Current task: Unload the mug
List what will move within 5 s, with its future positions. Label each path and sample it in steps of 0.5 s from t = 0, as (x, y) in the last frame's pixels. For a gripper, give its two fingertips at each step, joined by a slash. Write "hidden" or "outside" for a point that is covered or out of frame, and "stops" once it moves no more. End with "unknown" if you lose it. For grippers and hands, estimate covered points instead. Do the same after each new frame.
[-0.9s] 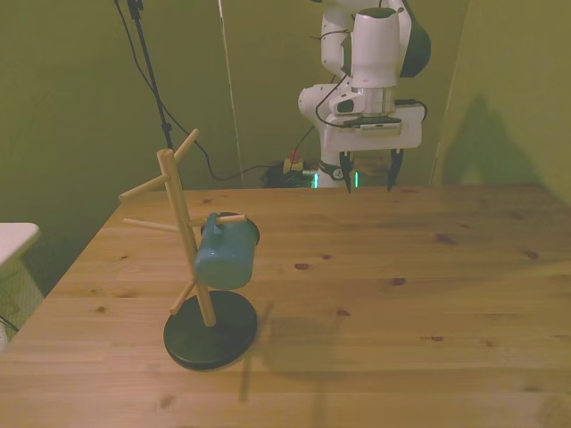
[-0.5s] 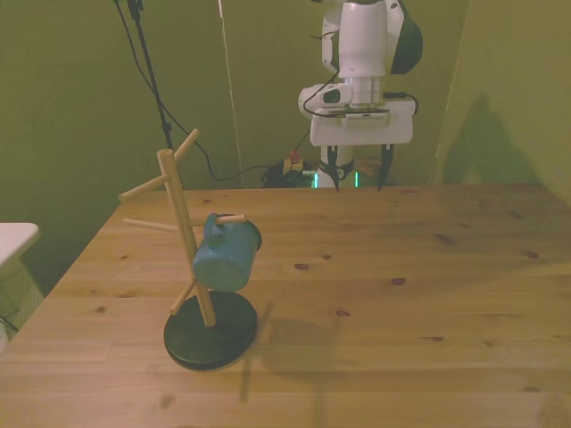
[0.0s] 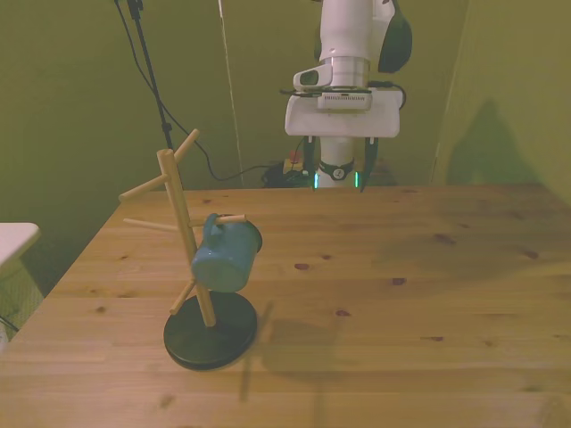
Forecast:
blue enamel mug: (227, 253) (227, 253) (227, 252) (227, 252) (227, 249) (227, 249) (227, 254) (229, 246) (240, 232) (273, 228) (358, 243)
gripper: (317, 187)/(360, 189) (285, 196)/(333, 201) (249, 206)/(298, 216) (233, 227)/(281, 239) (216, 249)/(264, 263) (219, 253)/(267, 267) (238, 257)/(265, 264) (254, 255)/(258, 256) (263, 241)/(263, 241) (285, 234)/(285, 234) (387, 248)/(387, 248)

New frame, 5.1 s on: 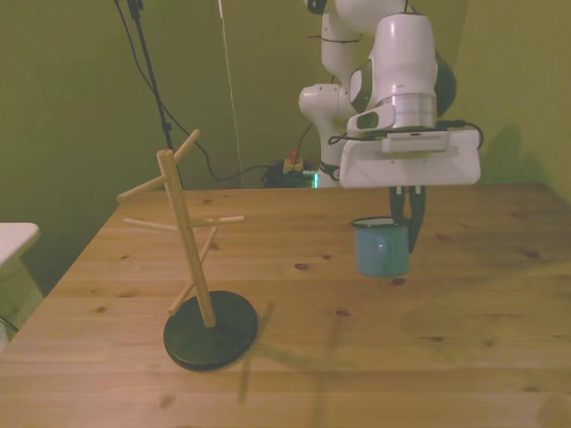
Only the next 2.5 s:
blue enamel mug: (382, 247) (394, 225) (384, 231) (373, 239) stops
gripper: (407, 248)/(407, 248) (417, 225)/(417, 225) (404, 229)/(404, 229) (393, 241)/(393, 241) (391, 241)/(392, 241) (379, 232)/(396, 231)

